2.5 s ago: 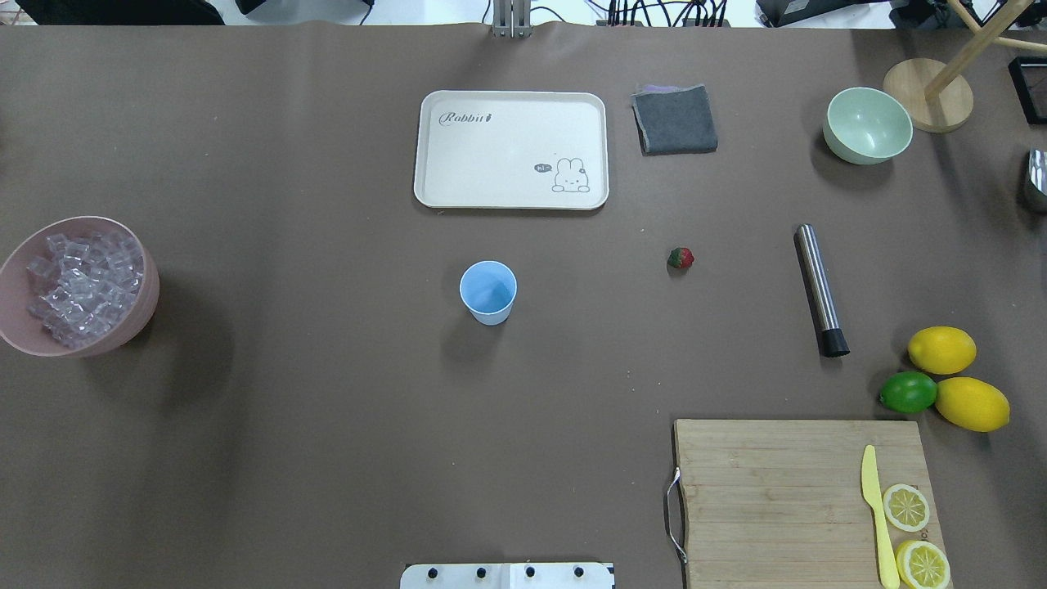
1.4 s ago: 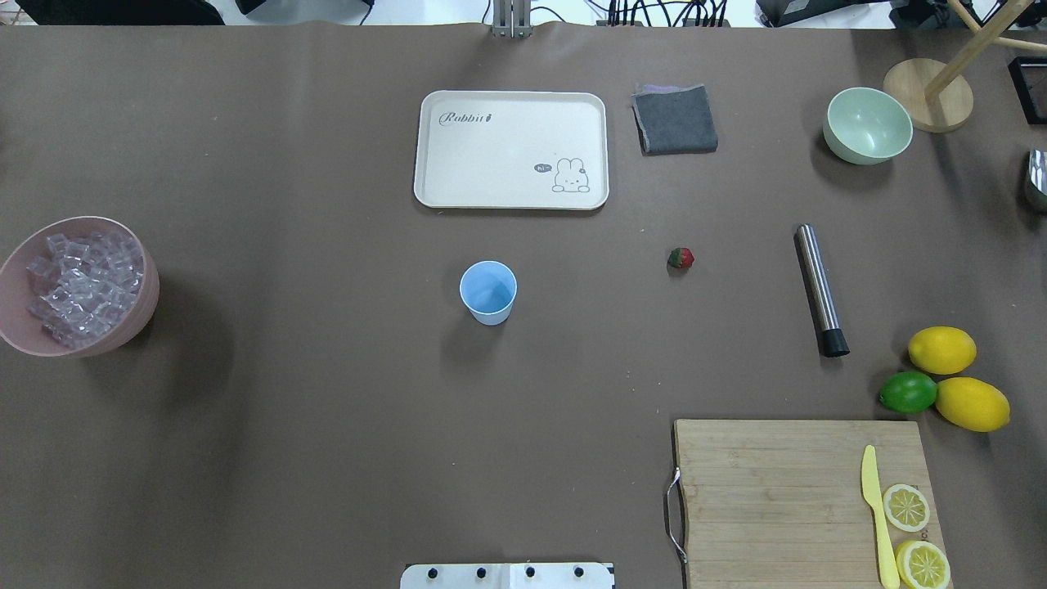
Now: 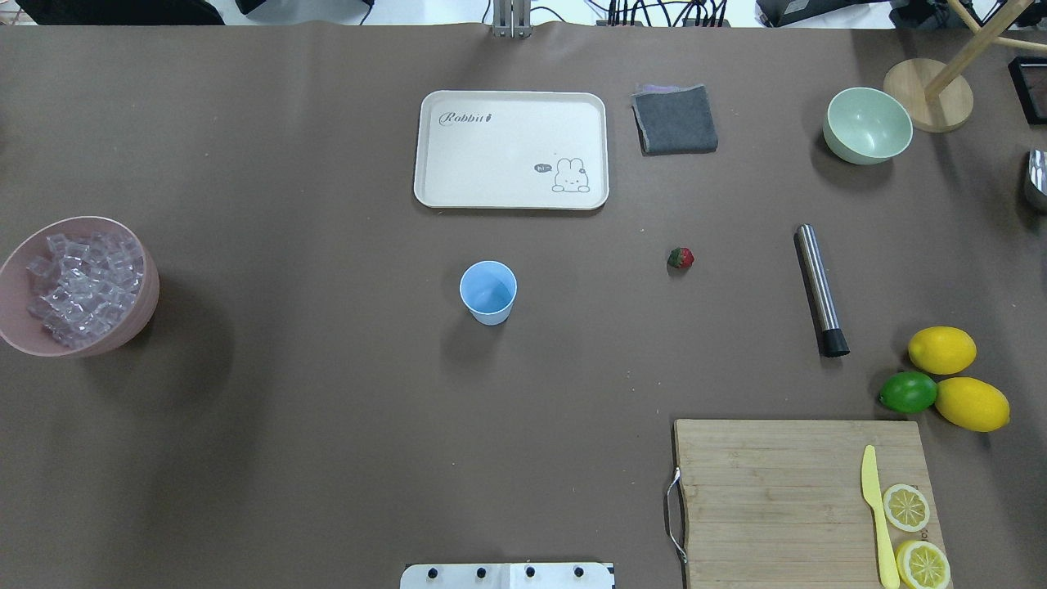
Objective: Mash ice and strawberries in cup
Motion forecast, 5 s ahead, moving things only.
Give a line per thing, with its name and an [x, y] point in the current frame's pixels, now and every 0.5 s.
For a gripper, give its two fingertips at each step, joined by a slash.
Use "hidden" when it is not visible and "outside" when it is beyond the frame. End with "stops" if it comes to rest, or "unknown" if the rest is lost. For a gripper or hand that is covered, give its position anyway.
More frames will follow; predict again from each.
robot's left gripper: outside outside outside [9, 249]/[69, 258] [29, 283]/[88, 290] [35, 290]/[92, 294] [39, 292]/[95, 298] [44, 293]/[99, 299] [46, 294]/[101, 299] [50, 292]/[101, 298] [58, 292]/[99, 297]

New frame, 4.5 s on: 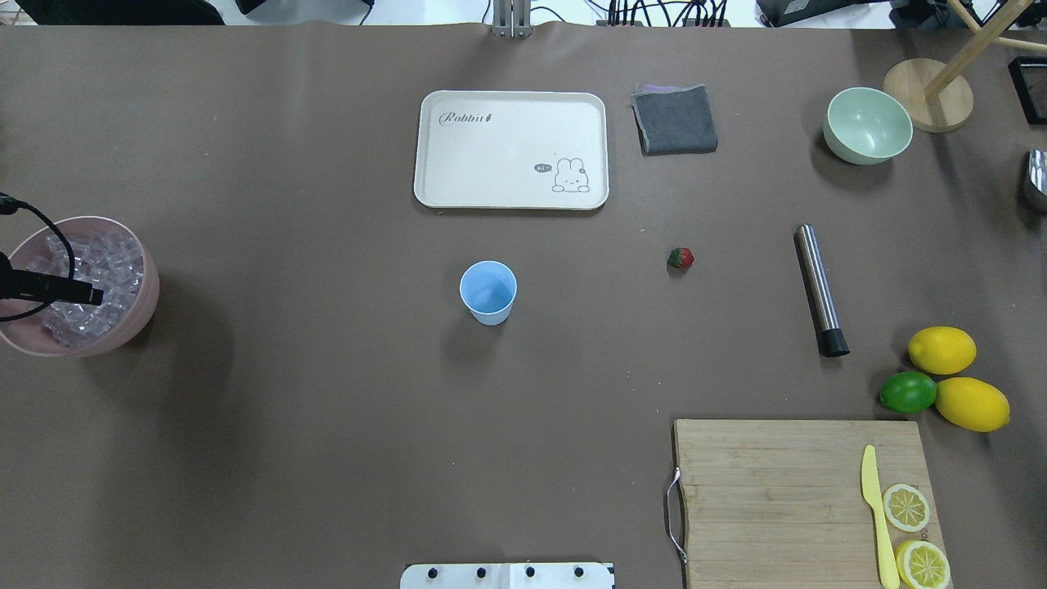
clear ice cube: [93, 304] [93, 304] [93, 302] [90, 297] [100, 280] [131, 238] [187, 194] [253, 178] [348, 200] [467, 253] [493, 271]
robot's left gripper: [50, 292]/[101, 298] [56, 292]/[100, 297] [75, 293]/[93, 296] [78, 290]/[91, 292] [84, 282]/[97, 284] [114, 234]/[126, 234] [190, 188]/[202, 184] [279, 171]/[291, 163] [398, 218]/[410, 210] [482, 255]/[495, 247] [482, 263]/[495, 256]

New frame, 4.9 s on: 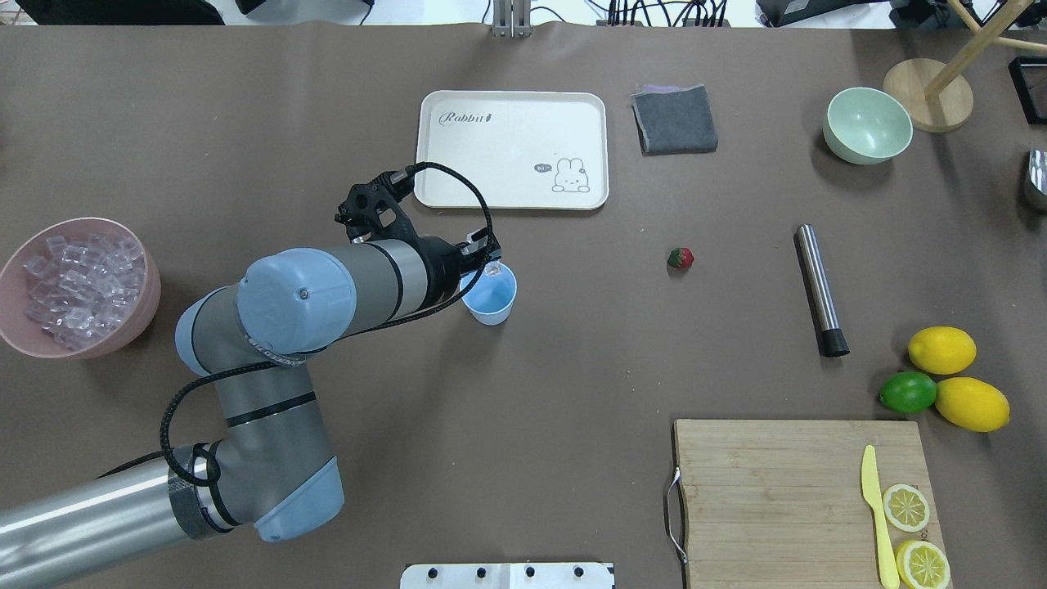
clear ice cube: [492, 268] [494, 279] [494, 286] stops
robot's left gripper: [482, 261]/[495, 254] [485, 270]/[497, 263] [470, 277]/[509, 256] [452, 284]/[505, 259] [338, 285]/[400, 277] [161, 251]/[221, 264] [59, 269]/[115, 291] [36, 290]/[88, 311] [52, 299]/[89, 312] [62, 302]/[93, 312] [69, 304]/[96, 313]

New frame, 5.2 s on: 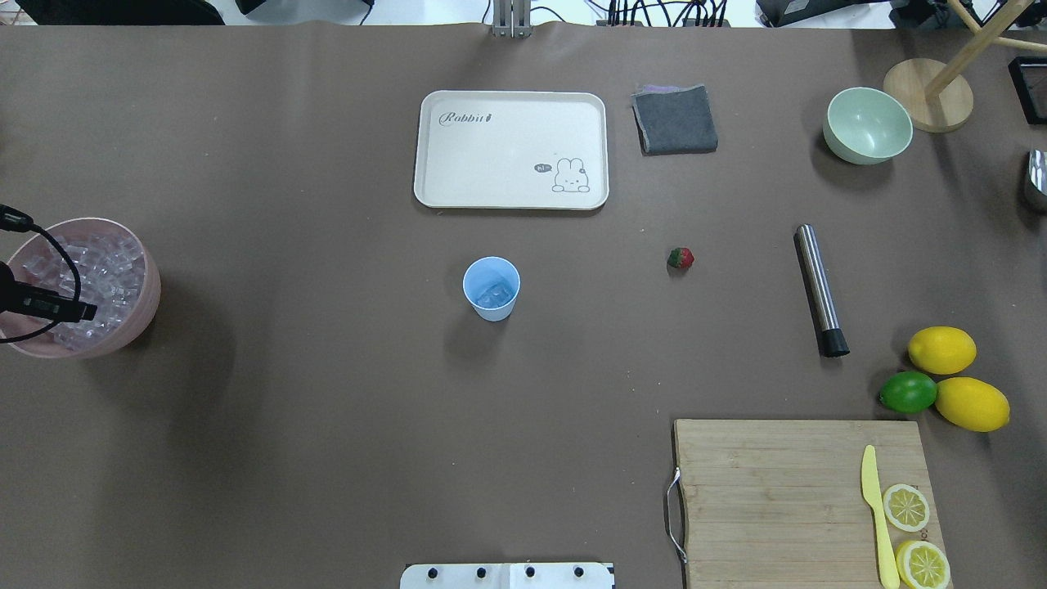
clear ice cube: [87, 322] [89, 314] [91, 306] [101, 283] [150, 258] [258, 243] [388, 261] [474, 276] [494, 285] stops
robot's left gripper: [71, 305]/[94, 313] [80, 306]/[92, 310] [86, 297]/[98, 301] [94, 267]/[106, 271] [154, 233]/[166, 234] [249, 230]/[260, 228] [381, 251]/[392, 248] [472, 267]/[484, 262] [487, 268]/[500, 264] [469, 272]/[509, 257] [419, 288]/[479, 277]

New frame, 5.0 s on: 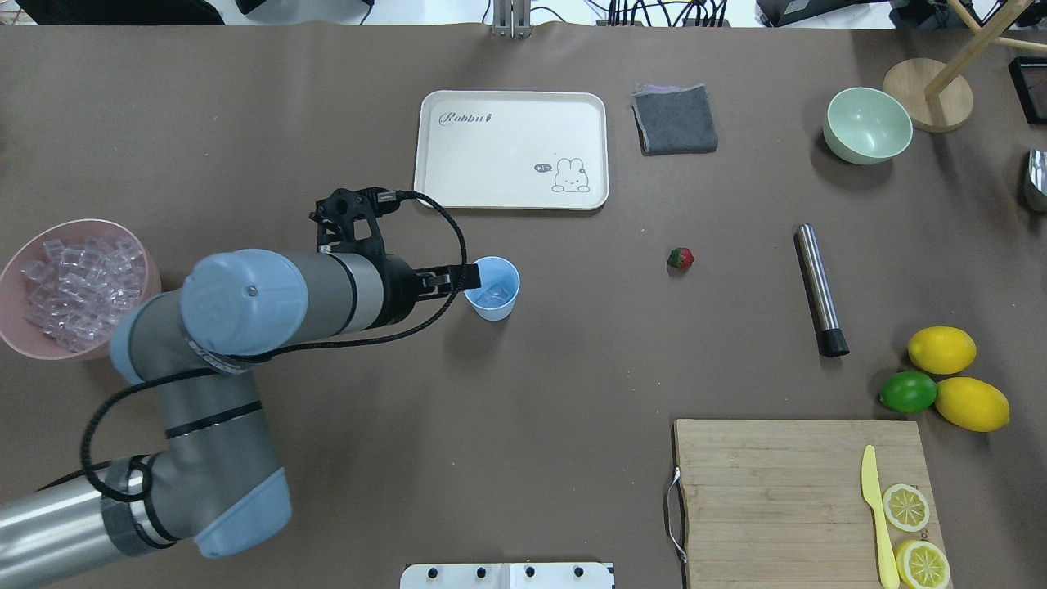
red strawberry: [681, 259] [681, 259] [681, 259] [681, 259] [681, 259] [681, 259] [681, 259] [681, 259] [681, 259] [679, 259] [653, 246]
robot's left gripper: [415, 288]/[475, 277] [295, 263]/[366, 263] [52, 226]/[130, 248] outside outside outside outside outside outside outside outside
robot's right gripper: outside outside [956, 192]/[1030, 203] [784, 222]/[858, 234] [712, 232]/[782, 241] [679, 249]/[744, 254] [669, 255]/[728, 258] [666, 262]/[719, 266] [659, 261]/[707, 264] [661, 261]/[693, 264] [647, 252]/[669, 253]

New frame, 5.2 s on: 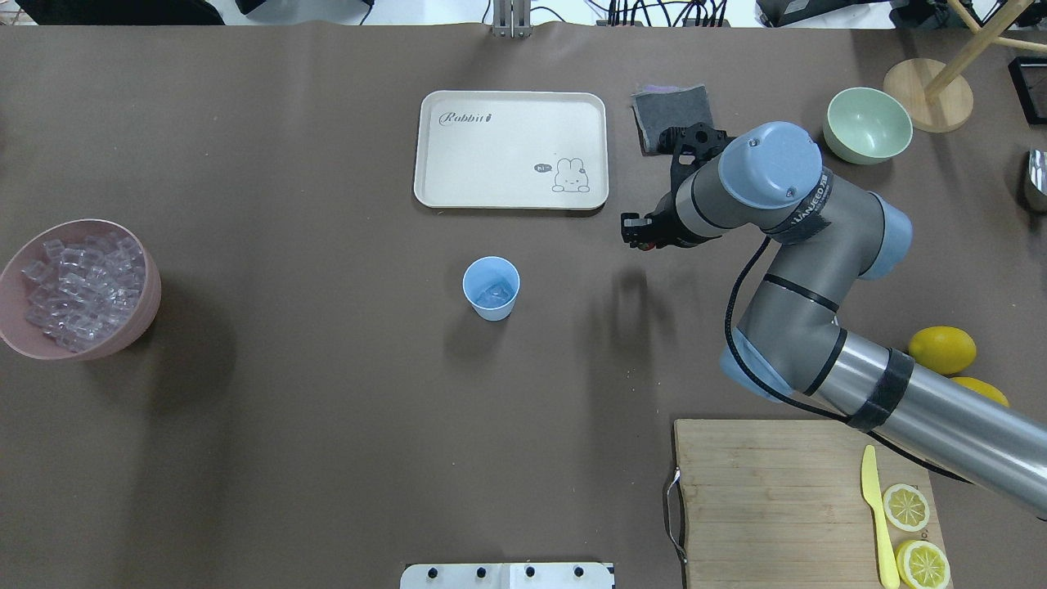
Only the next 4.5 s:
red strawberry: [643, 240] [561, 237] [491, 244] [477, 264] [481, 282] [487, 293] stops
robot's right gripper: [629, 244]/[651, 245] [546, 238]/[569, 239] [483, 245]/[506, 245] [466, 257]/[491, 257] [450, 276]/[500, 273] [466, 273]/[530, 271] [539, 252]/[606, 254] [669, 222]/[736, 209] [759, 231]/[821, 216] [781, 241]/[839, 231]

